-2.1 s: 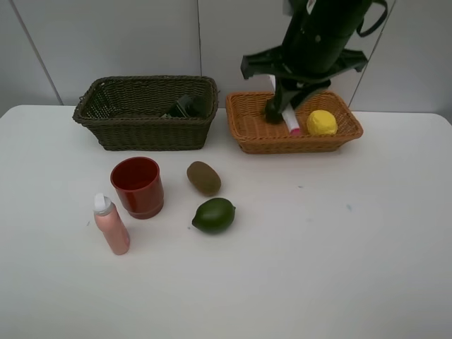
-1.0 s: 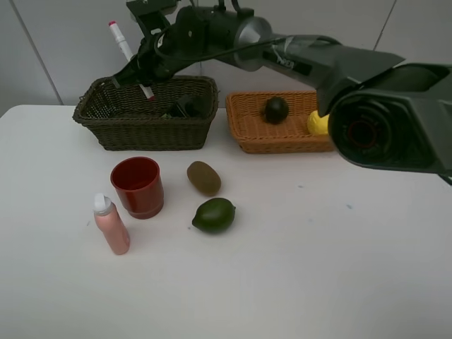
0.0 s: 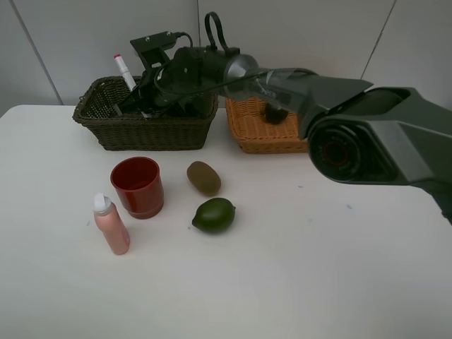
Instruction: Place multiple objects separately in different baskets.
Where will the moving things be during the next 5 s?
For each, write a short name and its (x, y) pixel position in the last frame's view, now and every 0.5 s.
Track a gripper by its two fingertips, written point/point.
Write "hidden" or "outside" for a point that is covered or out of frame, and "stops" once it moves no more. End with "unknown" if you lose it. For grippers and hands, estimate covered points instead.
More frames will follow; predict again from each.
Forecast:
white marker with pink cap: (133, 87) (144, 110) (148, 118) stops
dark green bottle: (182, 112) (185, 111) (190, 111) (191, 112) hidden hidden hidden (191, 112) stops
right gripper: (138, 110)/(148, 105) (133, 116)/(162, 105) (131, 118)/(167, 102) (138, 93)/(182, 68) (156, 107)/(201, 76) (178, 151)/(217, 119) (199, 194)/(233, 163) (196, 224)/(232, 191) (197, 235)/(232, 200) (199, 242)/(233, 206) (201, 244)/(233, 208)

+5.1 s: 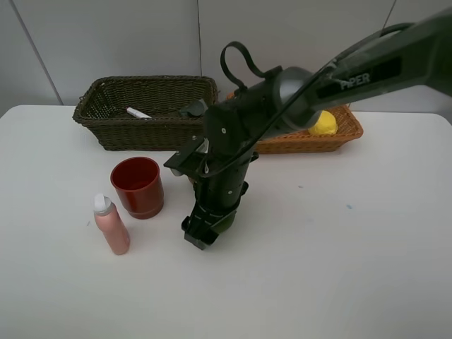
green lime: (214, 215) (215, 217) (221, 195) (228, 166) (258, 101) (283, 61) (286, 76) (279, 111) (278, 120) (275, 122) (260, 130)
right gripper: (201, 244)/(233, 208) (204, 241)/(230, 211) (209, 216)/(234, 191) (216, 186)/(240, 165) (243, 117)/(273, 99) (265, 70)/(301, 59) (267, 80)/(304, 75) (262, 113)/(296, 112) (261, 123)/(295, 121) (260, 122)/(296, 121) (255, 120)/(297, 123)

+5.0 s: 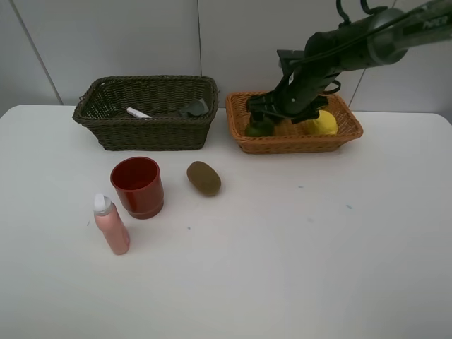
green lime: (260, 130) (266, 125) stops
right gripper: (255, 120)/(297, 123) (258, 109)/(301, 113) (285, 76)/(336, 77) (328, 32)/(393, 27) (374, 11)/(448, 2) outside outside outside outside outside outside

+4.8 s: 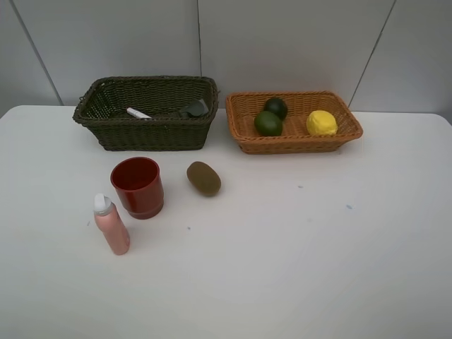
left gripper: outside outside outside outside outside outside (0, 179)/(38, 174) (33, 210)/(90, 204) (62, 211)/(114, 206) (73, 217)/(122, 212) (75, 230)/(122, 227)

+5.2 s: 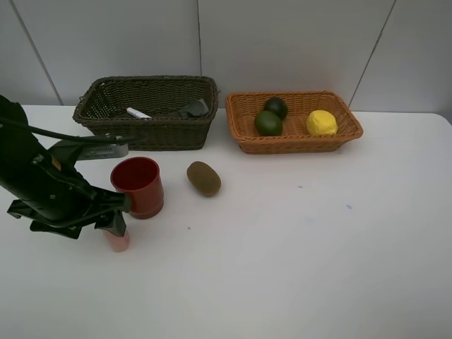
pink bottle with white cap: (111, 223) (104, 225) (101, 227) (99, 231) (91, 215) (71, 128) (52, 40) (115, 60) (142, 87) (143, 107) (134, 114)
left gripper: (76, 235)/(123, 232) (82, 235)/(119, 232) (88, 230)/(114, 228) (86, 234)/(112, 231) (79, 217)/(106, 215) (58, 128)/(88, 129) (38, 38)/(71, 42) (108, 61)/(127, 62) (135, 90)/(151, 89) (136, 107)/(160, 106) (128, 106)/(166, 105)

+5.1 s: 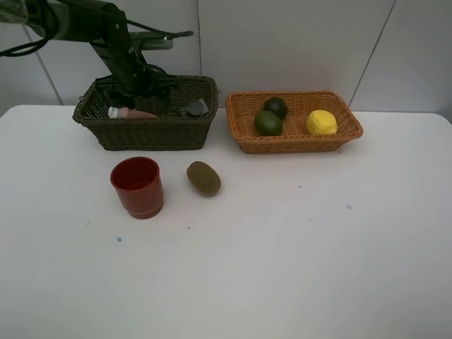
red cup: (138, 187) (138, 187) (138, 187) (138, 187) (138, 187) (138, 187) (138, 187) (138, 187) (136, 189) (130, 189) (129, 174)
left gripper: (127, 106)/(167, 105) (121, 100)/(162, 99) (116, 94)/(157, 94) (111, 92)/(154, 93) (105, 122)/(152, 126) (99, 155)/(147, 164) (95, 172)/(138, 179) (95, 184)/(135, 189) (108, 192)/(123, 193) (110, 189)/(119, 190) (109, 175)/(117, 176)

